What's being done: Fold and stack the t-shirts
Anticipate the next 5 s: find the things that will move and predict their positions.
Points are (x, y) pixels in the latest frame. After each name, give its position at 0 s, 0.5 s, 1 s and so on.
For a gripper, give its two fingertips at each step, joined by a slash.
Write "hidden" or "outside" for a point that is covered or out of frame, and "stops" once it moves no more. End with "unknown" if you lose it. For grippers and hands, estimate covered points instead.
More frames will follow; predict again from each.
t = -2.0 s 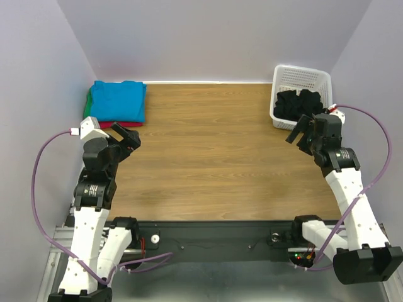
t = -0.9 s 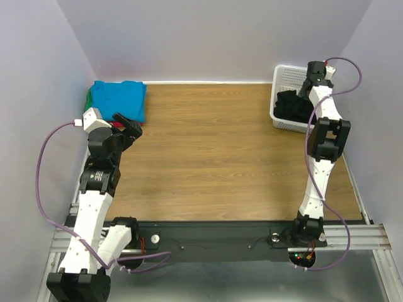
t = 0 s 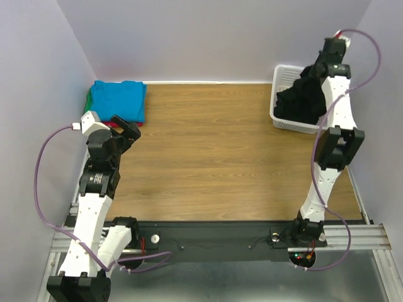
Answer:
black t-shirt: (303, 98) (295, 80) (267, 82) (204, 126) (220, 162) (220, 162) (220, 162) (211, 155) (125, 142) (111, 148) (152, 159)
left gripper: (113, 116)/(101, 131) (113, 121)/(101, 136) (113, 124)/(101, 139) (114, 128)/(102, 142) (128, 134)/(117, 148) (141, 137)/(132, 150) (154, 150)/(152, 152) (142, 131)/(140, 133) (84, 113)/(81, 114) (118, 90)/(116, 89) (194, 100)/(186, 101)
right gripper: (311, 72)/(314, 74) (303, 39)/(306, 42) (268, 32)/(270, 36) (247, 91)/(249, 94) (260, 143)/(273, 150) (260, 167)/(274, 172) (250, 168)/(263, 172) (261, 153)/(263, 156) (281, 118)/(284, 120) (269, 123)/(271, 126) (265, 134)/(271, 140)

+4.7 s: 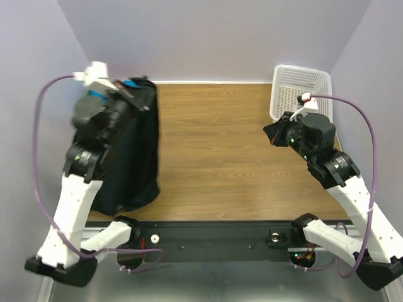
black t-shirt: (125, 152) (165, 162) (192, 168) (192, 168) (192, 168) (192, 168) (193, 167) (212, 159) (228, 155) (225, 161) (225, 161)
left gripper: (152, 89)/(150, 88) (214, 105)/(204, 107) (224, 127)/(210, 134) (133, 160)/(123, 177) (130, 167)/(120, 187) (127, 163)/(121, 175) (125, 159)/(123, 162) (113, 146)/(109, 153) (112, 142)/(105, 156) (140, 156)/(134, 178) (146, 159)/(139, 187)
right gripper: (264, 128)/(266, 131) (265, 137)/(273, 144) (261, 145)/(274, 154) (249, 150)/(262, 156) (255, 148)/(267, 155) (258, 147)/(265, 152) (261, 146)/(263, 149) (278, 134)/(280, 136) (291, 128)/(293, 130) (286, 138)/(287, 140) (285, 139)/(287, 141)

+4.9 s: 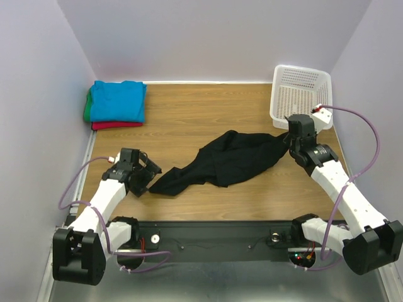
black t-shirt: (225, 161) (225, 161) (226, 160) (213, 150) (188, 132) (186, 153) (195, 172) (195, 172) (200, 165) (202, 135) (198, 131)
left gripper: (145, 157)/(137, 187) (155, 170)/(151, 185) (163, 173)/(161, 176) (125, 142)/(122, 144) (49, 113)/(45, 114) (97, 110)/(88, 112) (176, 101)/(162, 106) (169, 140)/(158, 159) (185, 133)/(171, 151) (192, 103)/(179, 114) (160, 116)/(151, 133)
right gripper: (285, 138)/(287, 141) (285, 140)/(286, 142) (285, 141)/(286, 143) (303, 123)/(305, 126) (338, 88)/(341, 90) (314, 121)/(321, 125) (273, 159)/(285, 167) (248, 176)/(261, 178) (242, 175)/(255, 177) (234, 162)/(247, 164) (243, 167)/(256, 171)

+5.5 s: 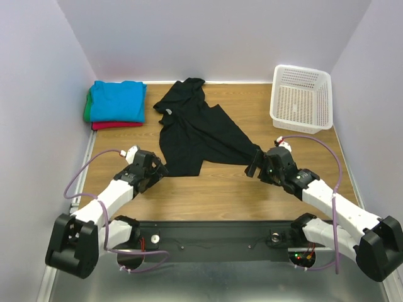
black t-shirt: (198, 131) (198, 132) (193, 133) (188, 135) (188, 135) (184, 132) (160, 136) (152, 150) (171, 143) (166, 152) (173, 132)
left gripper: (158, 159)/(150, 176) (163, 167)/(160, 172) (156, 160)/(154, 163) (149, 152)/(147, 154) (150, 152)/(148, 155) (143, 141)/(141, 143) (73, 112)/(71, 114) (32, 78)/(28, 79) (43, 82)/(40, 83) (46, 89)/(42, 90) (93, 44)/(90, 44)
right gripper: (248, 175)/(261, 179) (253, 176)/(265, 181) (254, 178)/(266, 181) (247, 189)/(259, 189) (245, 196)/(253, 194) (247, 171)/(249, 173) (265, 122)/(268, 124) (287, 95)/(290, 96) (298, 102)/(301, 103) (299, 108)/(302, 108) (274, 89)/(277, 91)

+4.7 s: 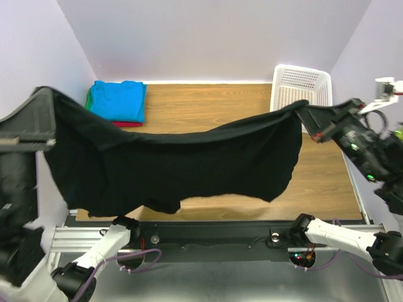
black t-shirt: (161, 159) (179, 118) (191, 112) (203, 124) (206, 135) (206, 134) (207, 139) (207, 145) stops
left gripper: (49, 89)/(45, 89) (114, 22)/(111, 21) (131, 81)/(128, 82) (145, 150)/(144, 153) (149, 174)/(148, 177) (139, 170)/(137, 173) (116, 166)/(115, 176) (99, 159)/(97, 177) (128, 125)/(122, 142) (160, 86)/(150, 101) (172, 79)/(161, 94)
right gripper: (297, 109)/(300, 109) (263, 79)/(265, 81) (261, 104)/(263, 106) (264, 152)/(266, 154) (266, 183)/(268, 186) (271, 179)/(273, 182) (270, 176)/(276, 181) (265, 172)/(278, 181) (252, 153)/(265, 160) (237, 128)/(250, 133) (235, 117)/(248, 120)

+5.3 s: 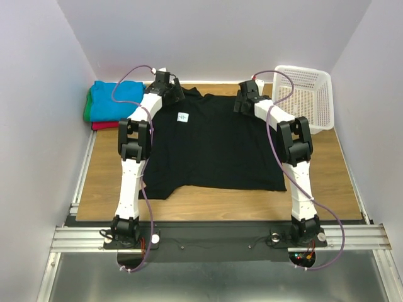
left gripper: (177, 79)/(165, 95) (171, 75)/(160, 92) (143, 101)/(132, 117) (130, 130)/(121, 145) (141, 158)/(133, 173) (150, 179)/(143, 193) (151, 184)/(148, 188) (152, 179)/(150, 182) stops
right gripper: (236, 111)/(248, 114) (237, 108)/(249, 110) (245, 123)/(259, 127) (252, 138)/(266, 143) (255, 148)/(268, 154) (257, 156)/(270, 162) (259, 160)/(272, 166) (267, 173)/(278, 181) (271, 179)/(279, 184) (273, 180)/(277, 182) (275, 179)/(278, 181)

